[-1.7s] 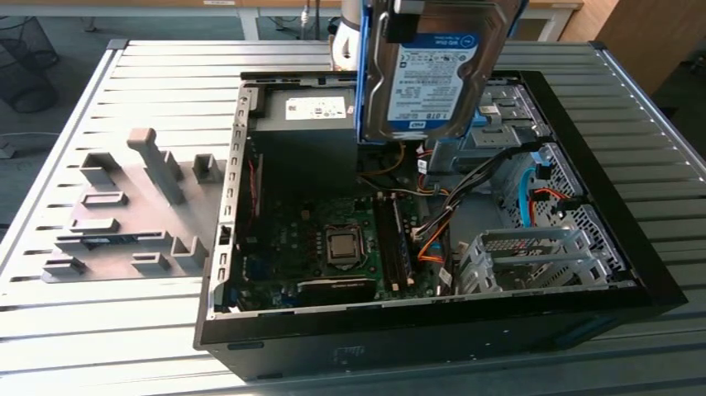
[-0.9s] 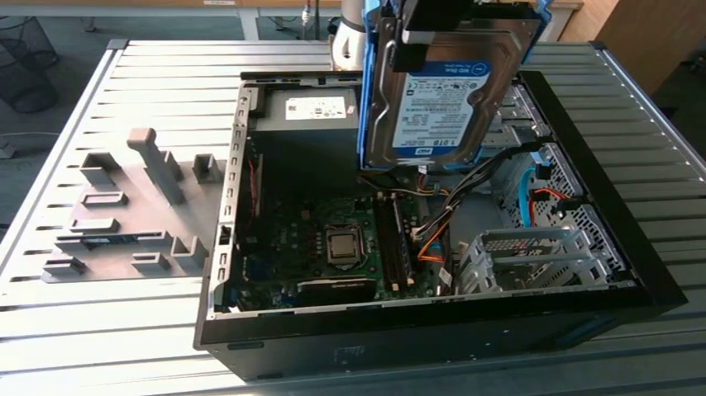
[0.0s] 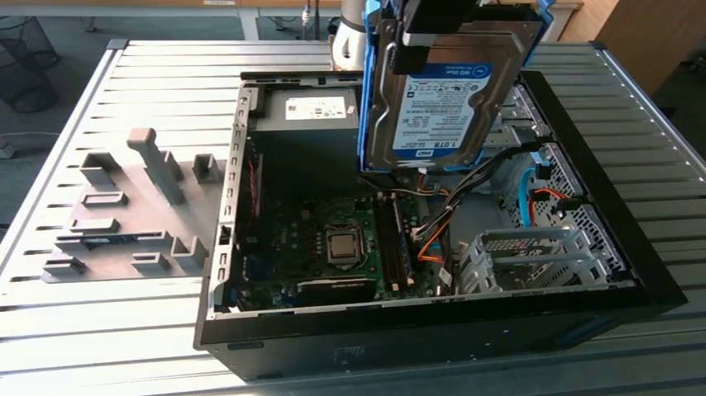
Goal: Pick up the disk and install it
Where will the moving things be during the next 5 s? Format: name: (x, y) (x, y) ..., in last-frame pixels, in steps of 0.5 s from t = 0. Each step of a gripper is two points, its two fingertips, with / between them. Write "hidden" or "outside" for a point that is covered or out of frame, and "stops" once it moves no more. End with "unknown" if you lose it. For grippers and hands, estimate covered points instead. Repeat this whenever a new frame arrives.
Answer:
hard disk in blue caddy: (439, 91) (440, 92) (440, 93) (441, 95) (447, 103) (458, 105) (472, 107) (473, 107) (473, 107) (480, 110) (490, 114)
gripper: (397, 46)/(403, 70) (398, 47)/(403, 71) (398, 47)/(403, 71) (398, 49)/(404, 74) (401, 60)/(407, 85) (413, 63)/(420, 89) (427, 64)/(434, 90) (428, 64)/(435, 90) (428, 64)/(435, 90) (429, 67)/(437, 93) (431, 71)/(439, 98)

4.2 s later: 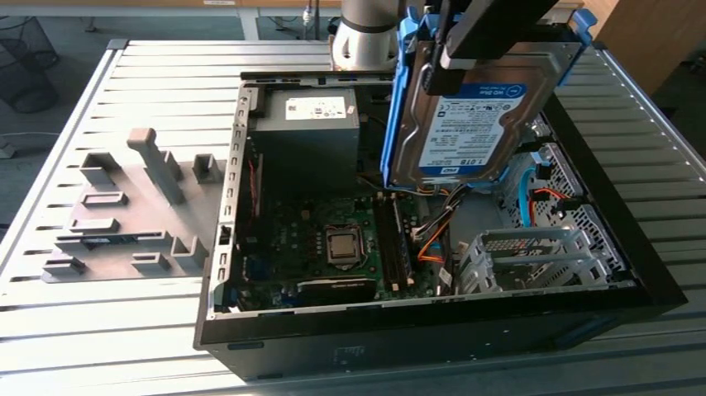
hard disk in blue caddy: (473, 107) (484, 111) (495, 116) (506, 121) (516, 126) (531, 133) (548, 141) (561, 147) (567, 150) stops
gripper: (428, 64)/(436, 90) (430, 69)/(438, 96) (435, 72)/(443, 99) (463, 72)/(473, 99) (477, 81)/(488, 108) (486, 96)/(498, 125) (511, 105)/(524, 134) (536, 111)/(551, 139) (541, 114)/(555, 143) stops

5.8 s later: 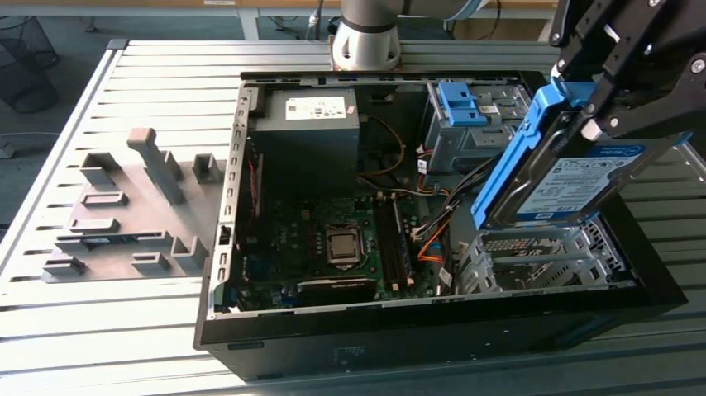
hard disk in blue caddy: (575, 157) (577, 162) (578, 168) (580, 173) (581, 179) (578, 186) (575, 189) (573, 192) (572, 195) stops
gripper: (547, 121)/(562, 150) (557, 124)/(573, 152) (557, 131)/(572, 159) (557, 137)/(571, 165) (560, 144)/(575, 172) (559, 151)/(573, 179) (556, 157)/(569, 184) (554, 160)/(567, 187) (552, 163)/(565, 190) (551, 167)/(563, 194) (549, 170)/(561, 197)

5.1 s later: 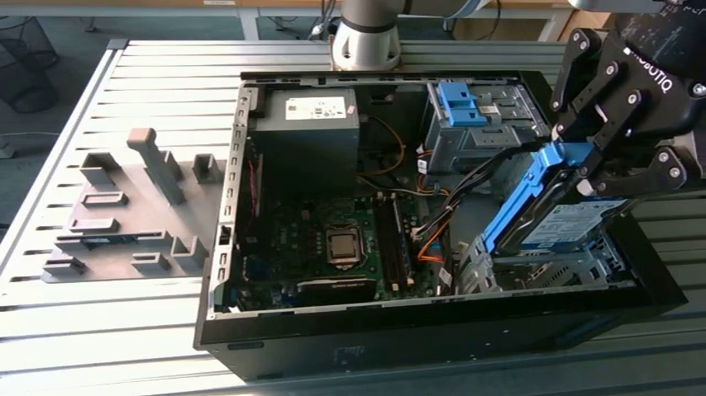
hard disk in blue caddy: (569, 199) (567, 204) (547, 226) (516, 261) stops
gripper: (549, 170)/(561, 197) (548, 168)/(562, 198) (542, 169)/(560, 209) (538, 176)/(555, 216) (535, 189)/(548, 219) (535, 206)/(538, 215) (533, 215)/(534, 217) (529, 220)/(530, 222) (526, 224)/(527, 226) stops

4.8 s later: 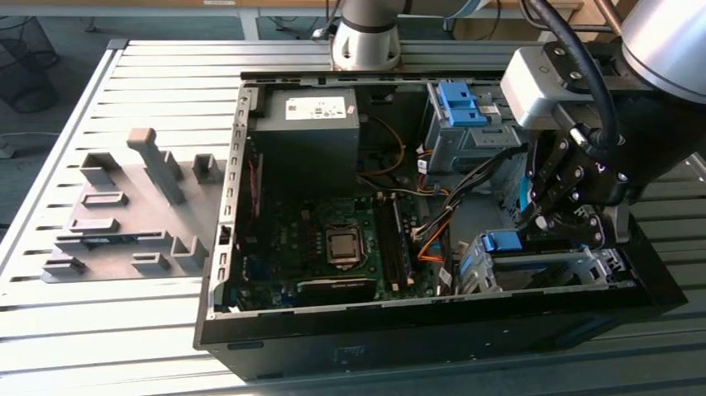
gripper: (526, 225)/(526, 227) (526, 225)/(526, 227) (538, 224)/(539, 226) (560, 223)/(561, 225) (568, 216)/(569, 218) (565, 210)/(566, 211) (565, 209)/(566, 211) (564, 206)/(567, 214) (562, 200)/(568, 213) (560, 191)/(565, 204) (560, 194)/(566, 207)

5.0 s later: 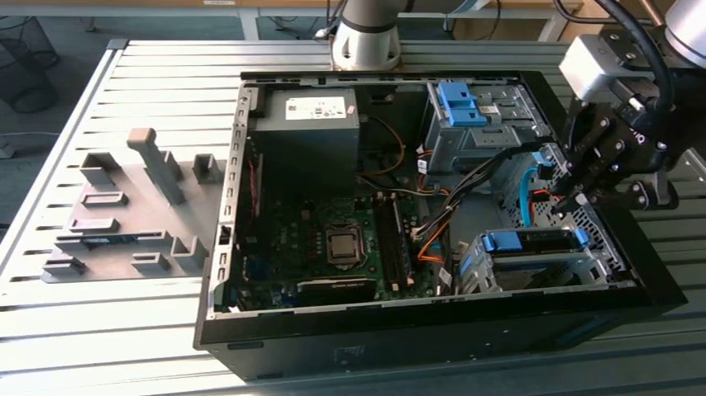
gripper: (560, 194)/(566, 207) (559, 196)/(565, 209) (558, 198)/(564, 211) (557, 199)/(563, 212) (558, 202)/(561, 208) (554, 203)/(557, 208) (549, 206)/(551, 211) (550, 211)/(552, 216) (550, 211)/(553, 216) stops

